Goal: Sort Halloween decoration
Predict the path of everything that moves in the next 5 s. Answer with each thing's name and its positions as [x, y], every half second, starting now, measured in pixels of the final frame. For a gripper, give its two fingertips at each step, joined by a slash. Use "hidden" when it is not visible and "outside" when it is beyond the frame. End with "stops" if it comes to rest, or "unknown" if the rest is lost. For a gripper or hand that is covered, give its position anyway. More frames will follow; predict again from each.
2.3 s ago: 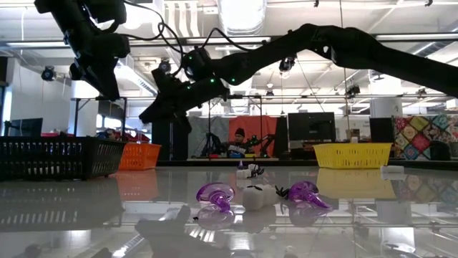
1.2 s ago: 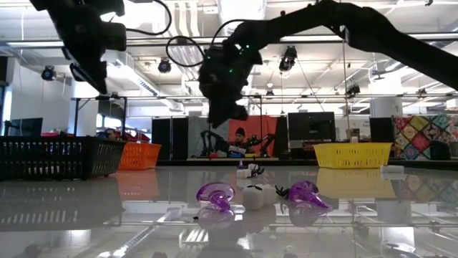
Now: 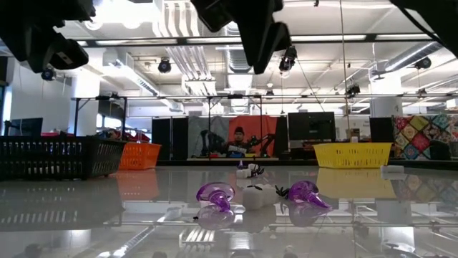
translucent purple toy: [307, 194] [307, 194] [307, 194] [307, 194] [302, 195] [297, 196] [289, 192] stops
robot's right gripper: [259, 65]/[263, 71] [280, 55]/[287, 63] [329, 117]/[333, 121] [339, 172]/[349, 175] [306, 194]/[322, 195] [309, 207]/[316, 207] [321, 198]/[323, 198] [319, 124]/[325, 128] [279, 133]/[291, 139] [283, 152]/[296, 158] [291, 183]/[304, 186]

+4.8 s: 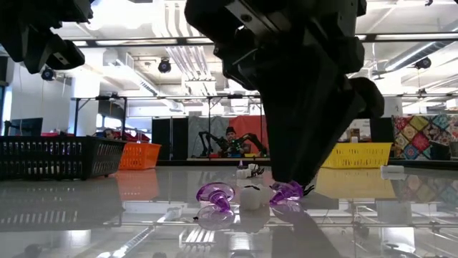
translucent purple toy: [287, 191] [288, 192] [293, 176] [308, 108] hidden hidden hidden hidden hidden hidden hidden
black toy spider: [298, 190] [281, 188] [282, 188] [286, 188] stops
robot's left gripper: [29, 70]/[17, 61] [29, 70]/[17, 61] [29, 70]/[17, 61] [35, 71]/[23, 63] [60, 81]/[54, 76] [73, 85]/[71, 81] [70, 90]/[68, 86] [84, 88]/[84, 84] [85, 90]/[86, 85] [123, 86]/[124, 77] [165, 120]/[171, 115]
robot's right gripper: [292, 174]/[306, 179] [295, 195]/[304, 197] [299, 175]/[299, 175] [329, 98]/[329, 98] [319, 76]/[319, 76] [350, 103]/[350, 103] [357, 131]/[357, 131] [360, 136]/[360, 136] [356, 134]/[358, 133] [357, 124]/[361, 123] [347, 115]/[352, 114]

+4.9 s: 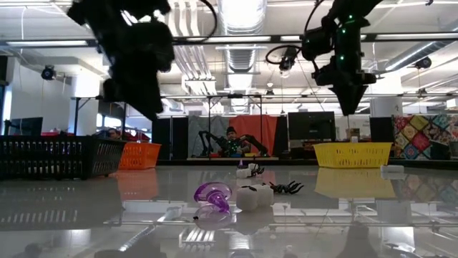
white toy bone: [244, 173] [244, 173] [244, 173] [244, 173] [244, 173] [243, 173] [208, 142] [147, 106] [97, 118] [57, 128] hidden
black toy spider: [254, 172] [254, 172] [254, 172] [254, 172] [254, 172] [254, 172] [236, 175] stops
robot's left gripper: [155, 119]/[160, 113] [210, 124]/[219, 118] [221, 150]/[231, 145] [229, 163]/[241, 159] [235, 181]/[248, 177] [234, 185]/[235, 185] [210, 138]/[211, 138] [139, 98]/[139, 98] [65, 108]/[65, 108] [54, 126]/[52, 125] [63, 107]/[61, 105]
robot's right gripper: [348, 116]/[352, 115] [349, 111]/[354, 110] [346, 101]/[352, 101] [343, 99]/[348, 99] [343, 99]/[348, 99] [343, 99]/[347, 99] [342, 99]/[347, 99] [340, 99]/[344, 99] [334, 99]/[337, 99] [322, 98]/[324, 99] [296, 89]/[298, 93]

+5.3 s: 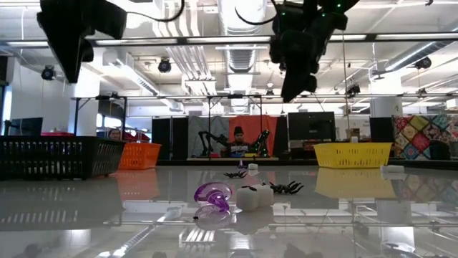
black toy spider: [236, 175] [236, 175] [236, 175] [236, 175] [237, 174] [237, 174] [214, 150] [177, 109] hidden hidden hidden
robot's left gripper: [72, 81]/[70, 76] [75, 67]/[73, 61] [75, 66]/[71, 60] [65, 64]/[61, 58] [63, 56]/[58, 49] [62, 56]/[57, 49] [62, 54]/[56, 47] [81, 56]/[79, 52] [87, 54]/[86, 50] stops
robot's right gripper: [284, 98]/[285, 102] [263, 123]/[264, 128] [247, 136]/[245, 140] [231, 153]/[230, 156] [237, 171]/[235, 172] [241, 188]/[240, 188] [225, 164]/[225, 164] [175, 109]/[175, 109] [148, 109]/[149, 109] [141, 122]/[142, 122] [139, 120]/[141, 122]

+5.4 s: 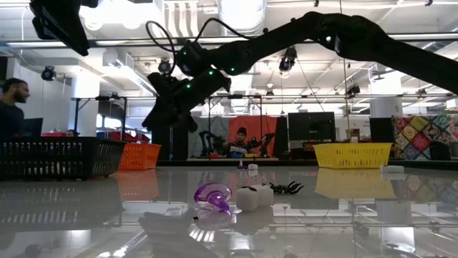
robot's left gripper: [86, 54]/[87, 49] [90, 60]/[91, 57] [88, 61]/[88, 58] [86, 60]/[83, 57] [77, 59]/[73, 54] [74, 67]/[70, 62] [79, 65]/[74, 60] stops
robot's right gripper: [143, 126]/[147, 128] [178, 132]/[181, 134] [211, 118]/[214, 120] [249, 117]/[252, 117] [249, 86]/[252, 87] [275, 34]/[278, 37] [338, 65]/[340, 66] [368, 117]/[371, 118] [395, 146]/[396, 146] [401, 172]/[403, 172] [405, 180]/[406, 180]

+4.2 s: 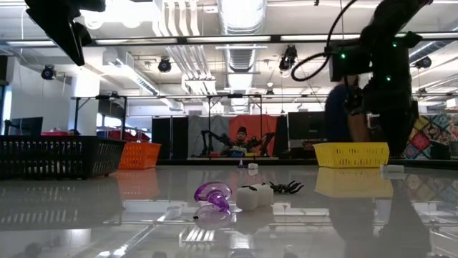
white toy bone: [392, 169] [391, 169] [389, 168] [321, 119] [253, 83] [185, 50] [128, 31] [113, 63] [98, 95] [92, 122] hidden
robot's left gripper: [80, 64]/[76, 60] [80, 64]/[76, 59] [80, 64]/[76, 59] [73, 58]/[68, 52] [91, 33]/[84, 23] [103, 30]/[97, 21] [107, 21]/[100, 9] [105, 36]/[96, 22] [104, 36]/[96, 24] stops
robot's right gripper: [400, 157]/[402, 157] [401, 178]/[403, 178] [399, 172]/[399, 172] [330, 125]/[330, 125] [252, 81]/[252, 82] [163, 32]/[163, 32] [132, 25]/[133, 25] [129, 31]/[129, 31] [105, 82]/[105, 82] [97, 118]/[97, 119] [96, 137]/[97, 138]

